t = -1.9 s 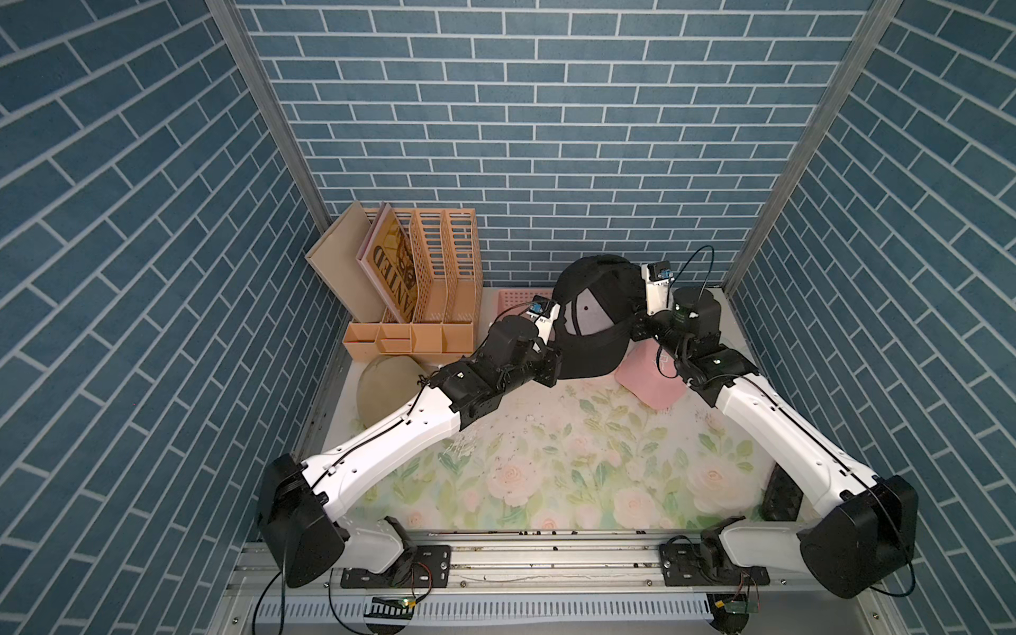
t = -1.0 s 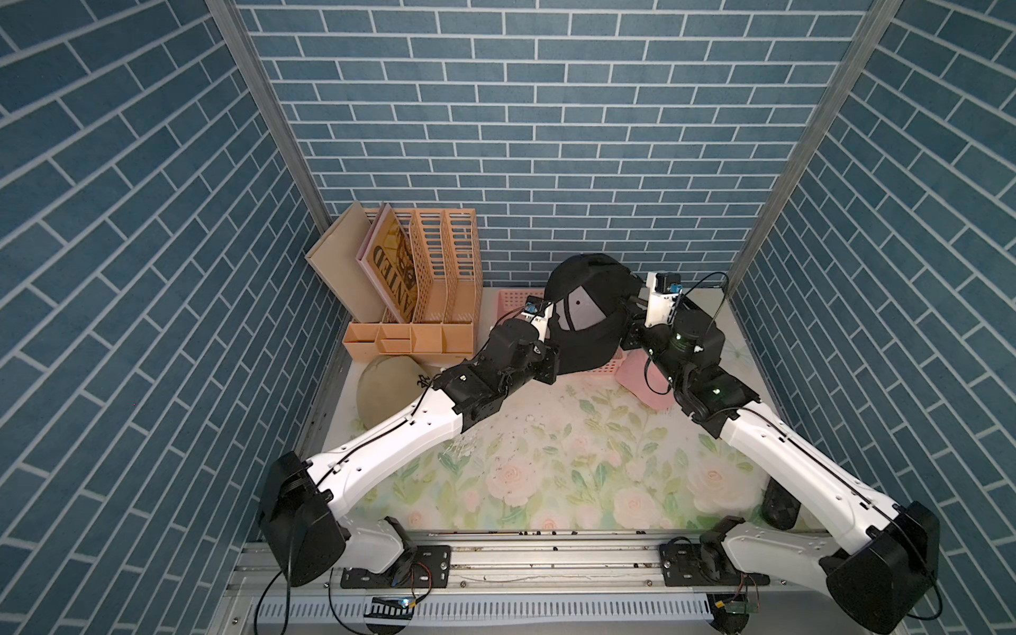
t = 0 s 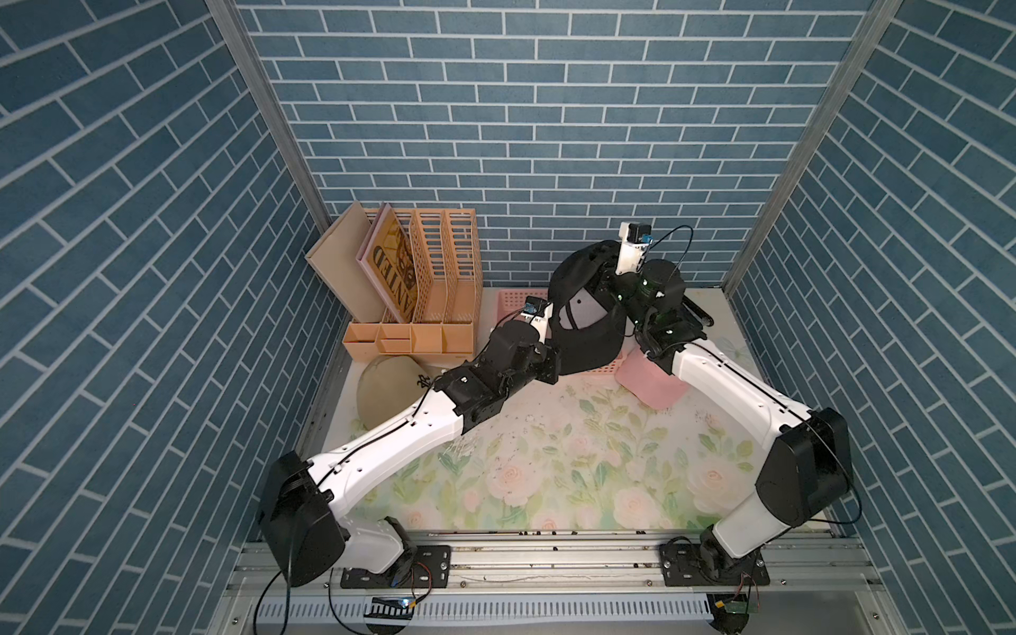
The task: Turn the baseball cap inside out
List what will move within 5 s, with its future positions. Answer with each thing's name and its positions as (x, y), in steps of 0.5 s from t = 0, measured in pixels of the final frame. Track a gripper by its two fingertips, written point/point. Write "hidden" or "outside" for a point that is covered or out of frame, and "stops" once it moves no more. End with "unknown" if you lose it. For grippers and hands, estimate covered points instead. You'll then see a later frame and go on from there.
black baseball cap: (589, 308) (578, 308) (561, 292) (565, 293) (569, 297) (574, 301) (578, 296) (580, 297) (582, 298) (585, 299) (590, 300)
robot's left gripper: (558, 344)/(560, 344) (554, 345)/(556, 345) (534, 331)/(535, 331) (537, 334)/(539, 334) (552, 342)/(554, 342) (546, 337)/(548, 338) (548, 327)/(550, 328) (549, 328)/(551, 328) (552, 332)/(553, 333) (552, 334)/(554, 334) (558, 337)/(560, 338)
robot's right gripper: (585, 250)/(599, 249) (555, 251)/(569, 248) (574, 297)/(594, 292) (596, 289)/(596, 289) (614, 262)/(615, 262) (564, 266)/(578, 263) (629, 279)/(631, 278) (618, 288)/(618, 288) (613, 271)/(613, 271) (596, 269)/(597, 269) (590, 240)/(590, 240)

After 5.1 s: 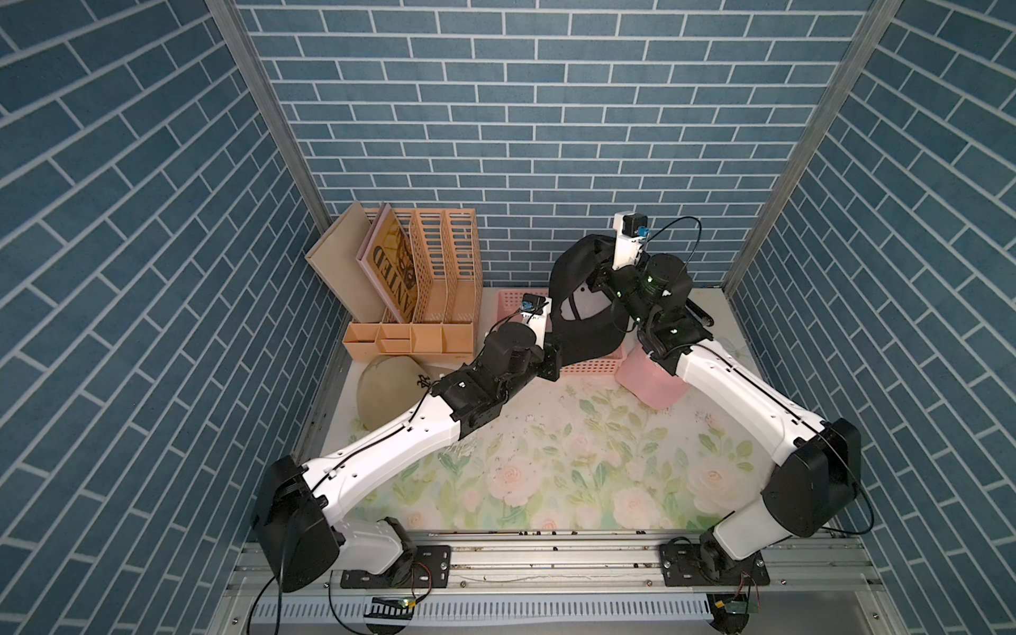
black baseball cap: (591, 300) (581, 300) (573, 299) (574, 294) (571, 287) (571, 302) (575, 307) (568, 302) (562, 308) (541, 314) (516, 362)
robot's left gripper: (559, 336)/(560, 336) (551, 330)/(552, 330) (550, 329)/(552, 330) (547, 331)/(549, 332) (537, 311)/(539, 311) (546, 327)/(548, 326) (550, 334)/(551, 333) (548, 330)/(549, 329) (538, 324)/(553, 319) (501, 288)/(525, 286) (447, 275)/(476, 275)
robot's right gripper: (589, 238)/(590, 238) (538, 278)/(545, 273) (537, 267)/(552, 260) (589, 249)/(608, 245) (555, 326)/(573, 316) (549, 382)/(569, 361) (550, 370)/(570, 349) (561, 343)/(563, 341) (573, 341)/(574, 339) (578, 334)/(579, 332) (554, 361)/(554, 360)

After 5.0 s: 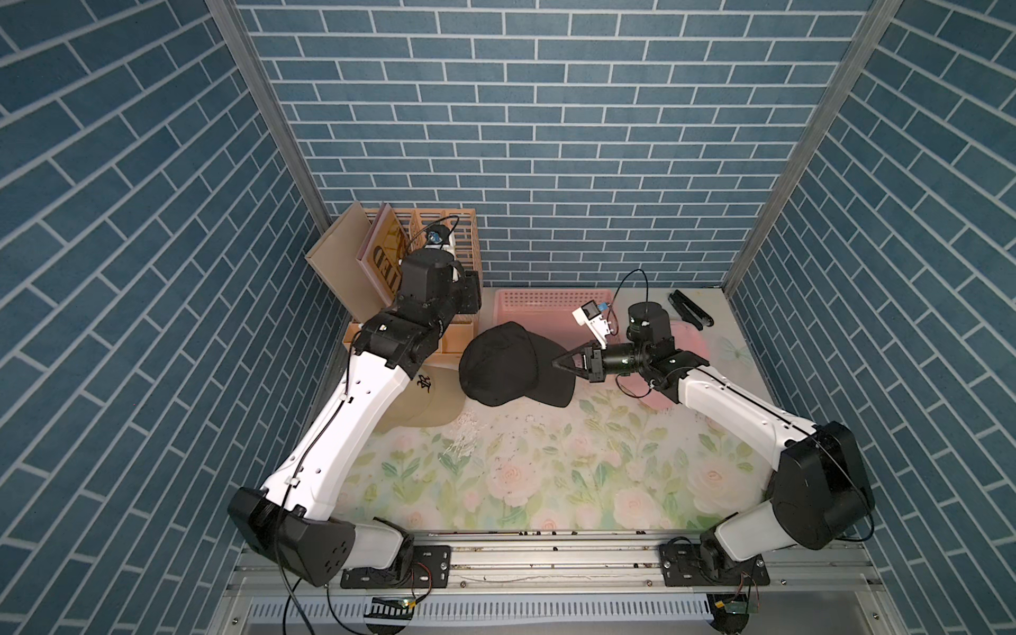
black baseball cap: (514, 365) (516, 400) (529, 404) (538, 405) stops
robot's left gripper: (446, 276)/(475, 275) (447, 276)/(475, 276) (451, 275)/(478, 275) (451, 276)/(478, 277) (456, 280)/(482, 282) (457, 292)/(484, 294) (439, 296)/(466, 297) (440, 298)/(467, 300) (441, 299)/(468, 300) (442, 301)/(469, 302) (448, 350)/(490, 357)
robot's right gripper: (553, 364)/(554, 363) (554, 389)/(555, 390) (569, 391)/(569, 392) (587, 387)/(591, 394) (600, 360)/(613, 364) (541, 366)/(556, 357) (512, 382)/(527, 370) (513, 383)/(526, 373) (519, 380)/(523, 377) (527, 378)/(535, 373) (576, 408)/(591, 405)

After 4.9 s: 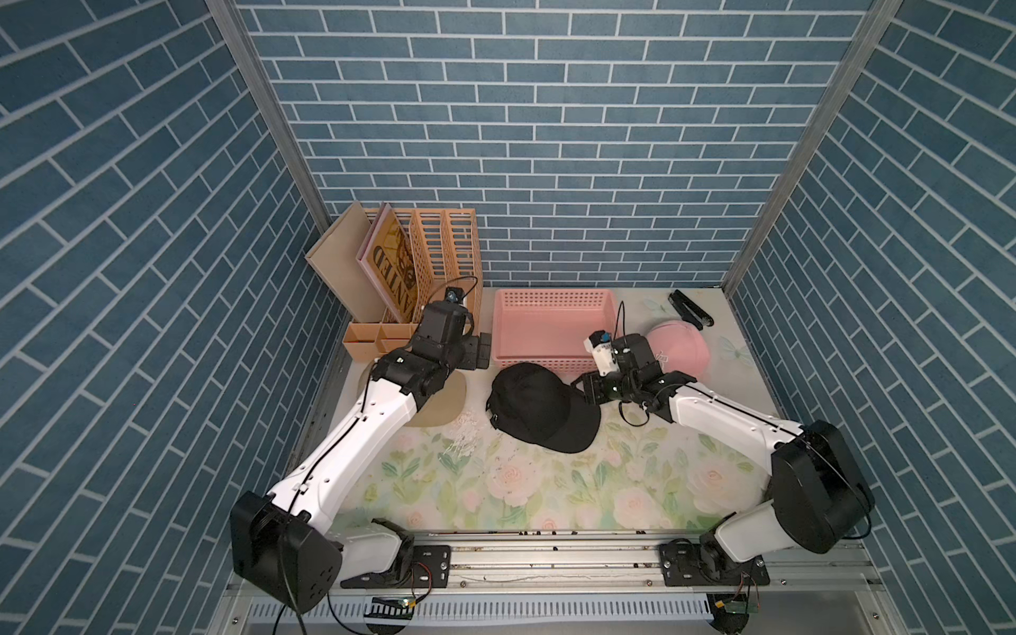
robot's left gripper: (442, 338)/(486, 343) (449, 354)/(491, 360) (450, 344)/(493, 351) (446, 343)/(489, 350) (424, 364)/(467, 366) (419, 352)/(460, 357) (416, 363)/(455, 371) (406, 365)/(445, 371) stops
robot's right gripper: (572, 388)/(586, 385) (584, 426)/(601, 426) (590, 429)/(597, 430) (605, 405)/(614, 409) (642, 360)/(678, 367) (674, 361)/(714, 376) (673, 360)/(713, 373) (677, 359)/(718, 370) (682, 376)/(725, 384) (678, 372)/(721, 378) (674, 367)/(716, 371)

